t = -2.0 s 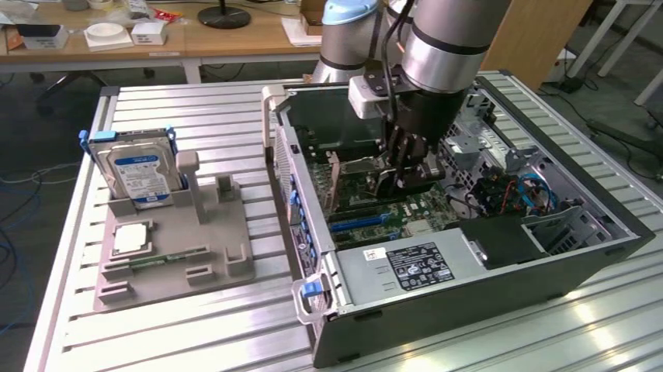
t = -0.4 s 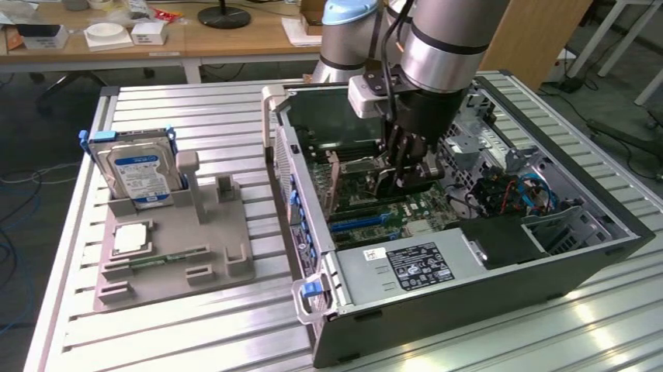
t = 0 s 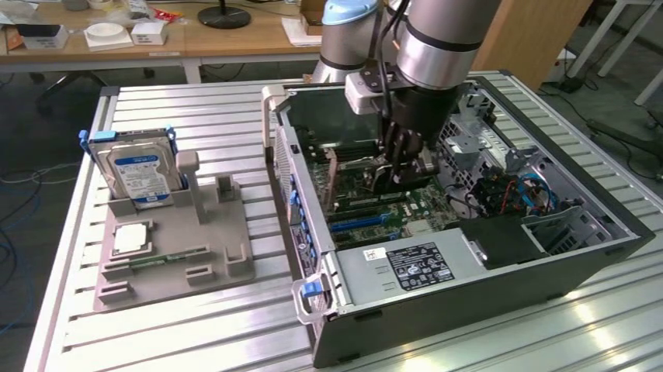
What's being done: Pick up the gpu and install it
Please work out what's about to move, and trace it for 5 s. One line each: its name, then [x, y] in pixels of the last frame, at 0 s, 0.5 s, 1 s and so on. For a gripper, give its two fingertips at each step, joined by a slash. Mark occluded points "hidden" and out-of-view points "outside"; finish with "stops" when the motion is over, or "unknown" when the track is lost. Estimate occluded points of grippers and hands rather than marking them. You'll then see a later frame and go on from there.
graphics card with metal bracket: [378, 180] [375, 183] [372, 186] [370, 187] [366, 189] [364, 191] [362, 194] [362, 196] [361, 198] stops
gripper: [386, 180]/[391, 189] [384, 183]/[388, 191] [380, 185]/[384, 194] [378, 185]/[382, 193] [376, 186]/[380, 194] [374, 188]/[378, 197] [372, 191]/[376, 200] [370, 193]/[374, 201] [369, 195]/[373, 204] stops

